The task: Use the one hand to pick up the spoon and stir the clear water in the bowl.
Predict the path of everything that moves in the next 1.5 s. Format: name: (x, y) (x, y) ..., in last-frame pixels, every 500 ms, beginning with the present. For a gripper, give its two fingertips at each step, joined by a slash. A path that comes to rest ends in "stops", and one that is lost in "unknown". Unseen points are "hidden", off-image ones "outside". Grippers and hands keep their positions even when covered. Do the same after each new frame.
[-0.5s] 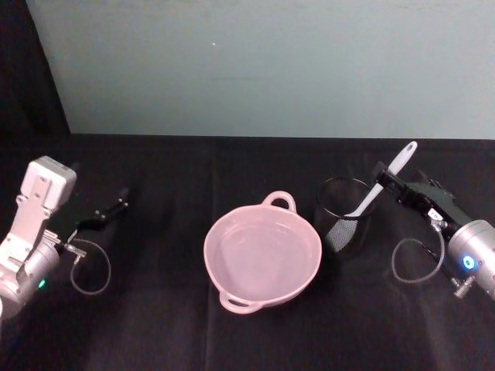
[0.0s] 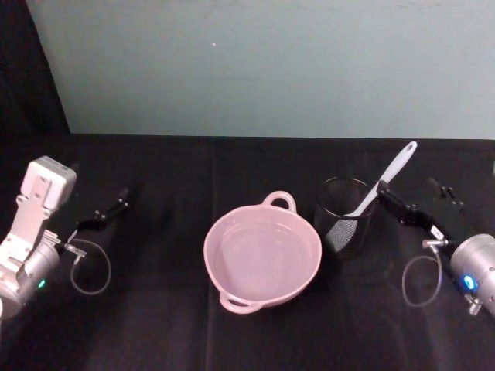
robot's right gripper: (381, 190)/(428, 186) (398, 212)/(450, 202) (430, 213)/(484, 208) (431, 211)/(485, 207)

